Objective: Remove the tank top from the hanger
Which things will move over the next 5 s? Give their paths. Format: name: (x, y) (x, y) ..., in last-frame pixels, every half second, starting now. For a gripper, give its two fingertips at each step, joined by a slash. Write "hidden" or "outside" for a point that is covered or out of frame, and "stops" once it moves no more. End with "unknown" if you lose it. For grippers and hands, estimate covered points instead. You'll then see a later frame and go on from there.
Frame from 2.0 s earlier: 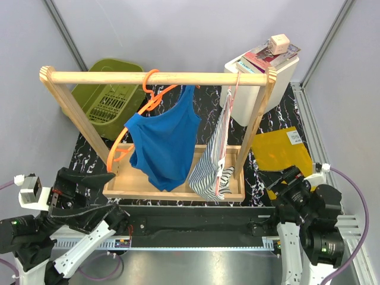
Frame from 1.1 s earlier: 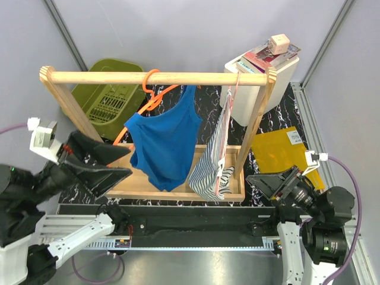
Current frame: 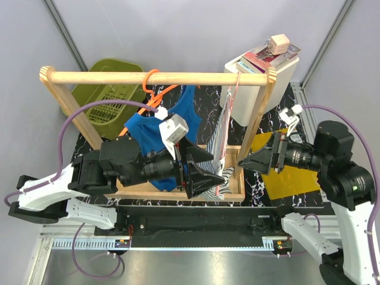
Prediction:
black and white striped tank top: (213, 163) (213, 163) (213, 163) (211, 163) (210, 162) (211, 162) (210, 162) (210, 162) (210, 160) (211, 155) (202, 154)
pink wire hanger: (226, 132) (226, 132) (226, 132) (223, 131) (221, 131) (221, 131) (221, 131) (220, 131) (217, 130) (211, 128) (193, 126)
robot's left gripper: (213, 156)/(223, 177) (209, 158)/(222, 177) (207, 159)/(219, 176) (199, 156)/(211, 172) (201, 158)/(212, 173) (202, 158)/(214, 173) (211, 147)/(227, 160) (216, 130)/(231, 137) (226, 123)/(227, 124) (222, 120)/(222, 120) (199, 116)/(199, 116)
robot's right gripper: (239, 162)/(247, 159) (239, 154)/(249, 152) (236, 136)/(246, 136) (222, 134)/(236, 134) (227, 139)/(236, 138) (230, 139)/(238, 137) (231, 134)/(245, 131) (238, 161)/(249, 154) (232, 177)/(242, 169) (232, 178)/(241, 170) (225, 175)/(234, 168)

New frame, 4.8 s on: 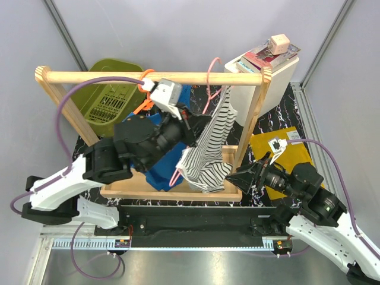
black and white striped tank top: (208, 150) (187, 164) (187, 173) (188, 177) (190, 181) (188, 178) stops
pink wire hanger: (201, 123) (177, 133) (182, 146) (183, 154) (190, 159) (185, 156) (185, 157) (185, 157) (184, 158) (182, 159) (171, 161)
robot's left gripper: (209, 115)/(209, 115) (176, 134)/(176, 134) (182, 148)/(182, 148) (183, 155)/(183, 155) (190, 160)/(190, 160) (185, 156)/(185, 156) (184, 157)/(184, 157) (184, 158)/(184, 158) (185, 159)/(185, 159) (182, 160)/(182, 160) (168, 164)/(168, 164)
robot's right gripper: (226, 176)/(236, 169) (224, 174)/(231, 166) (214, 142)/(220, 137) (222, 137)/(229, 130) (221, 137)/(227, 132) (219, 138)/(224, 134) (219, 137)/(223, 134) (220, 136)/(223, 133) (217, 136)/(220, 134) (217, 134)/(217, 134) (228, 131)/(228, 131)

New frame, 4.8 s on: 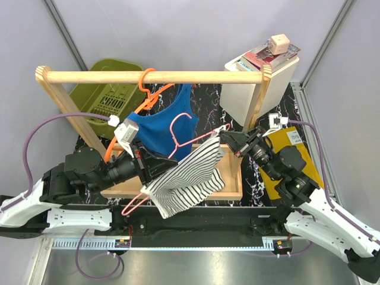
black and white striped tank top: (188, 179) (186, 177) (185, 177) (188, 177) (193, 180) (197, 182) stops
pink wire hanger: (176, 160) (165, 161) (163, 159) (169, 152) (182, 153) (193, 155) (192, 156) (194, 153) (200, 148) stops
robot's left gripper: (176, 161)/(176, 161) (162, 162)/(162, 162) (163, 161)/(163, 161) (168, 152)/(168, 152) (184, 150)/(184, 150) (195, 154)/(195, 154) (194, 155)/(194, 155) (194, 152)/(194, 152) (189, 152)/(201, 161) (158, 171)/(160, 174) (167, 179)/(171, 184)
robot's right gripper: (221, 132)/(221, 132) (225, 132)/(225, 132) (227, 134)/(227, 134) (228, 140)/(228, 140) (217, 148)/(227, 149) (199, 153)/(204, 149) (194, 153)/(197, 148) (185, 140)/(188, 138) (195, 133)/(195, 133) (191, 135)/(191, 135) (191, 135)/(191, 135)

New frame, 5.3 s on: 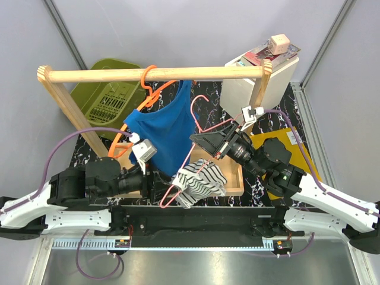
black and white striped tank top: (198, 182) (197, 181) (193, 181) (190, 181) (186, 182) (184, 182) (185, 182) (190, 182) (193, 180) (194, 181) (195, 183)
pink wire hanger: (198, 151) (197, 151) (197, 145) (197, 138) (197, 136) (199, 136) (200, 137) (202, 144) (212, 157) (221, 168) (224, 174)
orange plastic hanger: (145, 107) (145, 107) (144, 106) (144, 105) (143, 104) (143, 104) (144, 104) (146, 106) (151, 107) (153, 108) (148, 108)
robot's left gripper: (172, 180)/(178, 189) (169, 174)/(169, 174) (161, 173)/(161, 173) (153, 172)/(153, 172) (145, 166)/(145, 166) (139, 163)/(139, 163) (136, 164)/(136, 164) (162, 157)/(162, 157) (188, 150)/(188, 150) (202, 141)/(204, 142) (196, 135)/(209, 142)
robot's right gripper: (192, 135)/(192, 135) (191, 136)/(191, 136) (176, 139)/(176, 139) (187, 123)/(187, 123) (192, 118)/(192, 118) (193, 123)/(193, 123) (199, 118)/(199, 118) (195, 131)/(195, 131) (211, 153)/(211, 153) (216, 162)/(216, 162) (220, 165)/(220, 165)

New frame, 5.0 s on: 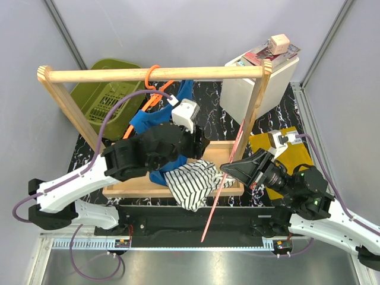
pink wire hanger: (225, 174) (217, 172) (210, 170) (212, 150) (219, 127) (240, 113) (248, 108) (248, 111) (244, 116) stops
robot's left gripper: (195, 134)/(208, 140) (203, 176)/(207, 185) (208, 192)/(209, 195) (209, 173)/(209, 173) (228, 148)/(228, 148) (247, 126)/(247, 126) (253, 125)/(253, 125) (246, 127)/(254, 128) (215, 135)/(232, 143) (197, 178)/(205, 191) (186, 189)/(201, 203)
robot's right gripper: (220, 165)/(220, 165) (207, 166)/(207, 166) (200, 165)/(200, 165) (216, 163)/(214, 159) (237, 162)/(237, 159) (245, 163)/(245, 160) (252, 164)/(253, 162) (249, 163)/(251, 162) (253, 163)/(256, 162) stops

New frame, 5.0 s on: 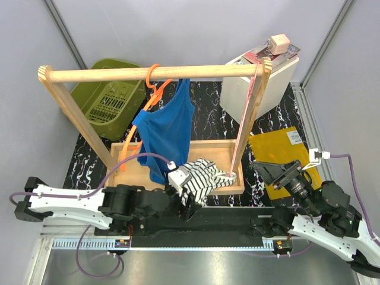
black and white striped tank top: (197, 183) (197, 183) (197, 182) (200, 181) (201, 190) (189, 192) (182, 145) (177, 81) (145, 59) (96, 45) (31, 31)
robot's left gripper: (187, 190)/(201, 204) (182, 181)/(202, 190) (184, 183)/(204, 190) (197, 184)/(201, 185) (201, 192)/(201, 192) (188, 188)/(188, 188) (175, 134)/(175, 134) (170, 64)/(171, 64) outside outside (7, 7)/(7, 7)
robot's right gripper: (252, 162)/(257, 162) (253, 162)/(257, 162) (253, 162)/(258, 162) (253, 163)/(258, 163) (254, 163)/(259, 162) (254, 163)/(259, 162) (254, 163)/(259, 162) (255, 161)/(260, 161) (256, 158)/(262, 157) (233, 157)/(244, 156) (229, 156)/(241, 153)

